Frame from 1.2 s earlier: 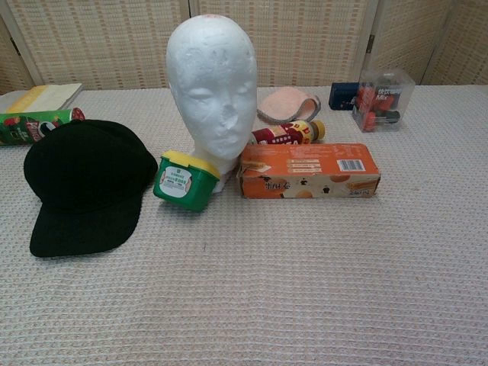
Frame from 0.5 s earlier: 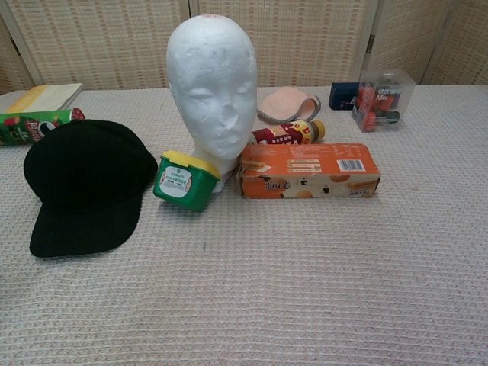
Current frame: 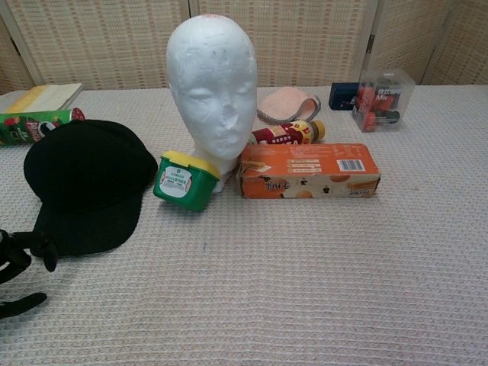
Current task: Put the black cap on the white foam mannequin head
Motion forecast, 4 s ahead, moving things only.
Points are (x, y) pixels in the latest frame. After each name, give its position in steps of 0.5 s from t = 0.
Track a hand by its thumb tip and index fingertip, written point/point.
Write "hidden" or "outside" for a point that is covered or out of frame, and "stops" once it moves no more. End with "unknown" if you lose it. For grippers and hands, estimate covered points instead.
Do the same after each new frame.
black cap: (88, 185) (88, 185) (89, 183) (84, 157) (77, 106) (97, 28) (180, 20) (212, 52) (213, 53)
five-fingered robot hand: (45, 297)/(52, 269) (75, 271)/(86, 231) (73, 251)/(81, 224) (53, 205)/(55, 188) (34, 129)/(30, 111) (46, 22)/(43, 6) (131, 18)/(131, 13) (169, 101)/(177, 64) (108, 172)/(135, 53)

